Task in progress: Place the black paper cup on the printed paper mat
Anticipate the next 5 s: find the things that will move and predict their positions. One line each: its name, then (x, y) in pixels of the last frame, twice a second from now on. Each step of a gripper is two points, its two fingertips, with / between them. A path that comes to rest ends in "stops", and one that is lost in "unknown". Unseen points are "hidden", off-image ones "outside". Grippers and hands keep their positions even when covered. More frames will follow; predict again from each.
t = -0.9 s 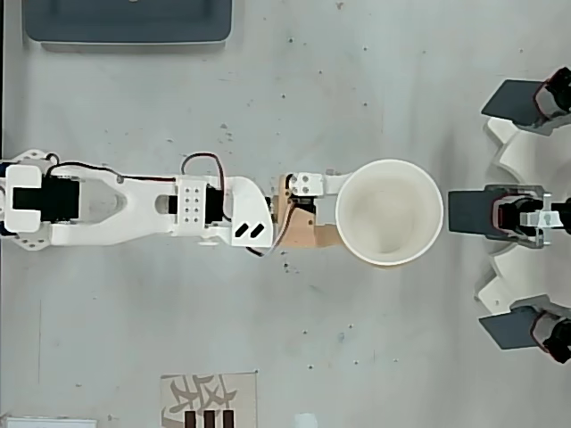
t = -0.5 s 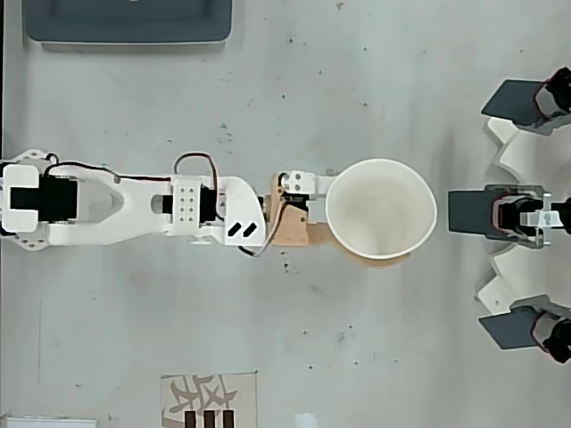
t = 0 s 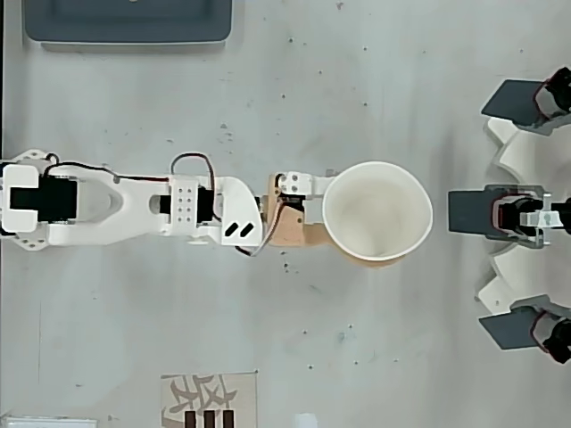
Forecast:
black paper cup with white interior: (377, 211) (344, 211) (297, 214) (262, 234) (237, 284) (200, 357) (179, 411) (180, 426) (194, 426) (200, 426) (205, 426)
gripper: (377, 220)/(377, 219) (348, 219)/(348, 218) (301, 217)/(301, 217) (271, 232)/(271, 232) (250, 283)/(250, 283) (215, 351)/(215, 351) (190, 408)/(190, 408) outside outside outside outside

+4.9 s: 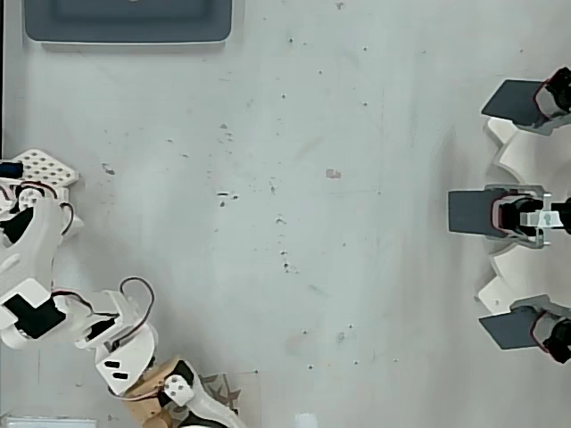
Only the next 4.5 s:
gripper: outside outside outside/(213, 420) outside/(186, 405) (157, 409)/(195, 375) (211, 342)/(226, 315) (262, 239)/(262, 231) (305, 214)/(305, 204) (358, 215)/(358, 208) (390, 216)/(390, 208)

